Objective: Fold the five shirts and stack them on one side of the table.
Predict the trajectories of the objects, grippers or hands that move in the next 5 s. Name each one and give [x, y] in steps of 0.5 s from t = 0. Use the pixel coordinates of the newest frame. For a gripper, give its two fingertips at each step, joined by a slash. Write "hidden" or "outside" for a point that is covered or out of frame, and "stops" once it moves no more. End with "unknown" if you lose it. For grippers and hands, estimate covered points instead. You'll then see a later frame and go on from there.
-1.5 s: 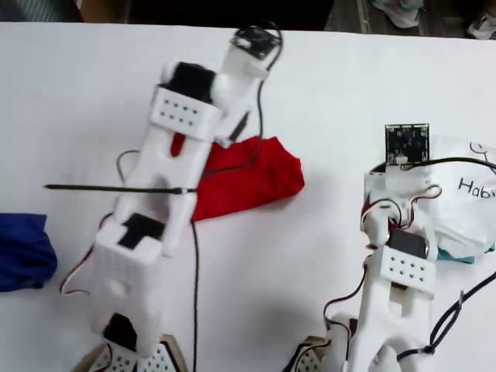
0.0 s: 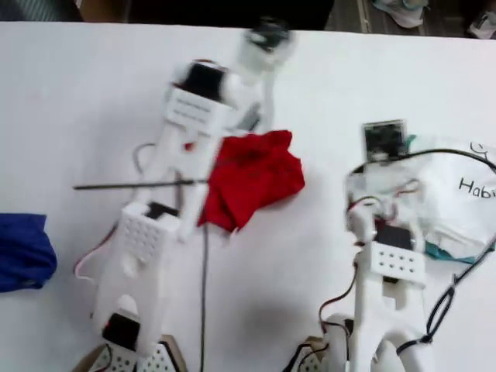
left gripper: [241, 143]/[222, 140] [178, 152]/[161, 150] [116, 161]/[100, 161] [78, 167]/[64, 167] [80, 166]/[66, 166] stops
right gripper: [355, 170]/[381, 175] [307, 168]/[326, 169] [260, 166]/[270, 164] [246, 161]/[252, 157] [258, 149]/[270, 144] [239, 138]/[259, 127] [240, 137]/[260, 123] [243, 139]/[258, 129] [244, 141]/[252, 136] [276, 150]/[284, 145] [288, 157]/[298, 151]

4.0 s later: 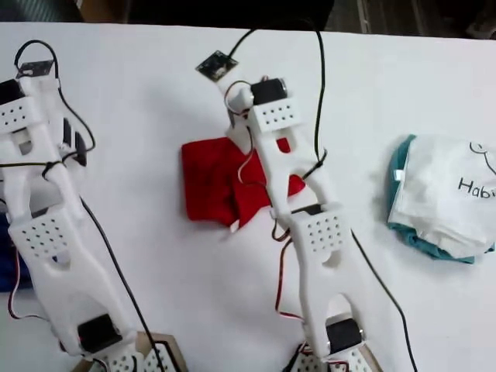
right gripper: [244, 141]/[252, 136] [276, 150]/[284, 145] [288, 157]/[298, 151] [241, 159]/[258, 149] [275, 172]/[286, 166] [273, 171]/[287, 165] [255, 174]/[268, 168] [258, 169]/[269, 162] [269, 147]/[286, 135] [251, 139]/[268, 127] [238, 144]/[250, 136]

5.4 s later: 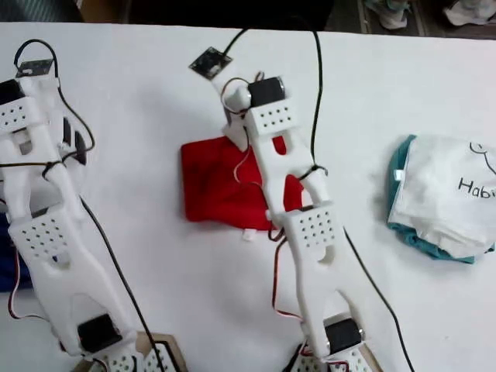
red shirt: [242, 181] [242, 181] [244, 181] [246, 181] [252, 182] [248, 182] stops
right gripper: [240, 138]/[248, 133] [239, 139]/[247, 134] [245, 141]/[253, 136] [251, 143]/[259, 138] [261, 147]/[269, 143] [253, 144]/[260, 139] [252, 142]/[260, 137] [246, 137]/[254, 132] [261, 136]/[272, 129] [291, 151]/[304, 142] [269, 164]/[283, 154]

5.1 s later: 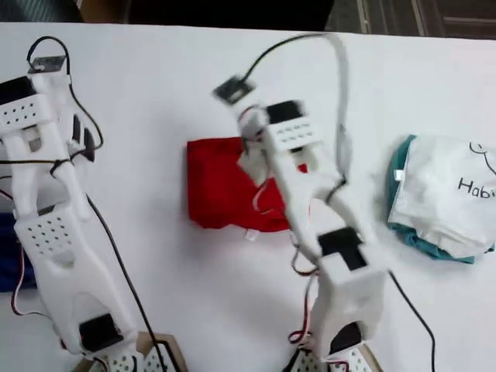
left gripper: [92, 161]/[77, 161] [91, 162]/[76, 162] [91, 162]/[76, 162] [88, 161]/[74, 161] [89, 162]/[74, 162] [89, 163]/[74, 163] [89, 163]/[74, 163] [89, 163]/[74, 163] [126, 159]/[108, 158] [174, 162]/[158, 161] [201, 181]/[191, 179]
right gripper: [257, 166]/[271, 157] [250, 197]/[261, 191] [261, 173]/[274, 164] [293, 171]/[307, 164] [295, 162]/[306, 156] [296, 160]/[304, 155] [297, 135]/[304, 130] [288, 134]/[295, 129] [283, 124]/[297, 116] [285, 118]/[305, 107] [288, 130]/[310, 119]

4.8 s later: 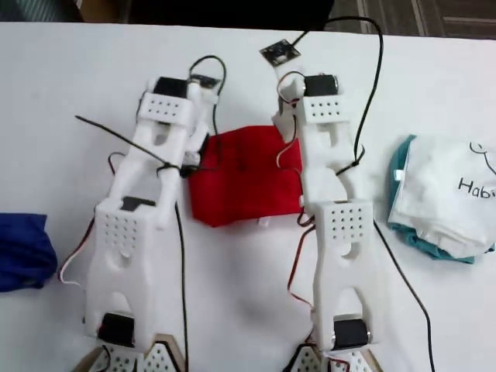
red shirt: [246, 174] [246, 174] [246, 178] [246, 178] [246, 178] [247, 182] [249, 185] [254, 188] [259, 190] stops
left gripper: [192, 172]/[182, 170] [214, 195]/[205, 192] [214, 204]/[205, 201] [212, 207]/[202, 204] [199, 165]/[190, 163] [119, 180]/[110, 179] [71, 188]/[63, 189] stops
right gripper: [288, 130]/[309, 119] [290, 130]/[312, 119] [288, 142]/[310, 130] [288, 141]/[310, 129] [295, 116]/[318, 105] [264, 140]/[279, 125] [249, 155]/[259, 140] [259, 158]/[268, 147] [269, 160]/[277, 154] [270, 157]/[282, 147] [258, 169]/[271, 153]

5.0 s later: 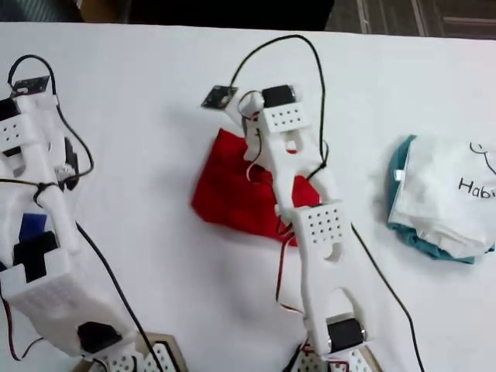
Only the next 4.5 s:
red shirt: [260, 191] [260, 191] [260, 191] [277, 202] [297, 205] [322, 196] [349, 186] [377, 175] [396, 163] [427, 153]
right gripper: [258, 169]/[271, 153] [260, 171]/[270, 160] [263, 170]/[269, 165] [291, 178]/[298, 174] [319, 179]/[326, 175] [346, 168]/[353, 165] [372, 158]/[380, 156] [395, 149]/[403, 148] [413, 141]/[421, 141] [439, 137]/[446, 138]

